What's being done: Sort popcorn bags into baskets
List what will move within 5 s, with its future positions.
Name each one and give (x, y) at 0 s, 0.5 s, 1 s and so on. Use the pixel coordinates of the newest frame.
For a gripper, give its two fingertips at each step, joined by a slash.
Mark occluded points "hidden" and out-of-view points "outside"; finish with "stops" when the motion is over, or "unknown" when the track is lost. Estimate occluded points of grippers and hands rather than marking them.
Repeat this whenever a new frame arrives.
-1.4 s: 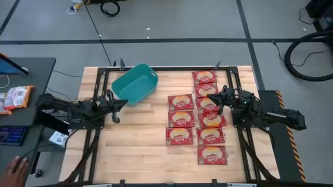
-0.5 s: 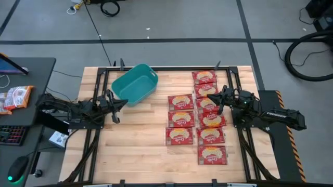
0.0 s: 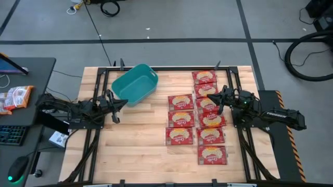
robot's left gripper: (128, 100)/(128, 100) (128, 100)/(128, 100) (128, 100)/(128, 100) (127, 99)/(127, 99) (127, 119)/(127, 119) (136, 115)/(136, 115) (153, 119)/(153, 122) (166, 124)/(166, 129) (174, 108)/(174, 112) (178, 102)/(179, 109) (178, 103)/(179, 109)
robot's right gripper: (207, 96)/(207, 95) (207, 96)/(207, 95) (207, 96)/(207, 95) (207, 96)/(207, 95) (208, 93)/(208, 93) (205, 97)/(205, 96) (202, 98)/(202, 97) (202, 97)/(202, 96) (199, 92)/(199, 91) (200, 89)/(201, 88) (200, 89)/(201, 88)

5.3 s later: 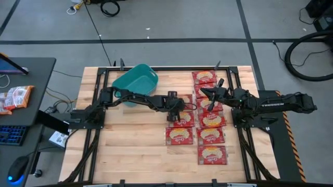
red popcorn bag: (181, 102) (180, 103) (179, 103) (176, 101) (162, 91) (148, 81) (144, 85) (140, 88) (137, 89) stops
robot's left gripper: (178, 103)/(177, 109) (176, 103)/(175, 110) (174, 104)/(174, 107) (173, 102)/(173, 103) (163, 93)/(163, 93) (142, 89)/(142, 90) (136, 91)/(137, 91) (135, 90)/(135, 91) (140, 89)/(143, 93) (164, 105)/(166, 110) (176, 117)/(176, 122)

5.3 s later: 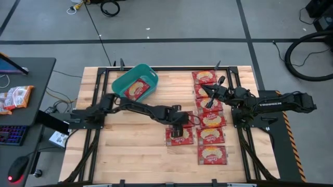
red popcorn bag: (181, 119) (181, 119) (181, 117) (181, 115) (176, 110) (164, 100) (148, 92) (140, 88) (137, 87) stops
robot's left gripper: (183, 121)/(183, 126) (184, 123)/(183, 128) (183, 121)/(182, 126) (181, 121)/(181, 121) (179, 113)/(179, 113) (168, 102)/(168, 102) (147, 93)/(147, 93) (140, 89)/(140, 89) (139, 86)/(140, 88) (159, 102)/(160, 106) (175, 123)/(174, 127)

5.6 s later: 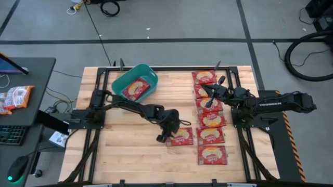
red popcorn bag: (179, 137) (178, 124) (173, 113) (171, 111) (171, 111) (172, 110) (171, 109) (169, 107) (162, 104) (148, 94) (139, 87)
robot's left gripper: (176, 134)/(175, 137) (173, 124)/(172, 127) (168, 110)/(168, 114) (179, 112)/(179, 116) (177, 112)/(179, 120) (177, 112)/(178, 120) (172, 108)/(173, 116) (170, 111)/(170, 112) (164, 105)/(164, 106) (146, 94)/(147, 94) (139, 89)/(139, 90)

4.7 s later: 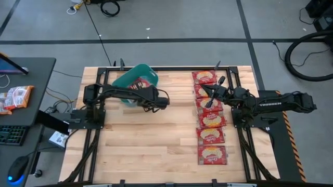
red popcorn bag: (142, 89) (137, 85) (136, 85) stops
red popcorn bag: (209, 105) (209, 105) (209, 105) (209, 105) (209, 105) (209, 105) (209, 105) (206, 105) (189, 107) (177, 108) (176, 107)
robot's left gripper: (141, 92)/(141, 93) (139, 87)/(139, 87) (138, 86)/(141, 90) (165, 101)/(167, 105) (186, 104)/(186, 106) (199, 102)/(200, 105) (201, 104)/(202, 105) (202, 108)/(202, 109) (183, 109)/(183, 110) (174, 106)/(174, 107) (180, 111)/(179, 117)
robot's right gripper: (200, 85)/(201, 84) (200, 85)/(201, 84) (200, 85)/(201, 84) (201, 84)/(201, 83) (203, 80)/(204, 79) (213, 74)/(214, 73) (211, 81)/(212, 80) stops

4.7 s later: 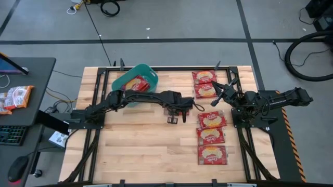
red popcorn bag: (176, 108) (176, 107) (176, 107) (168, 100) (154, 90) (147, 87) (139, 85) (137, 86) stops
robot's left gripper: (177, 109)/(176, 112) (179, 109)/(178, 116) (178, 110)/(178, 113) (173, 105)/(173, 105) (156, 93)/(157, 94) (150, 90)/(151, 90) (141, 86)/(141, 87) (137, 85)/(138, 88) (151, 83)/(154, 87) (172, 91)/(173, 95) (195, 94)/(196, 99)

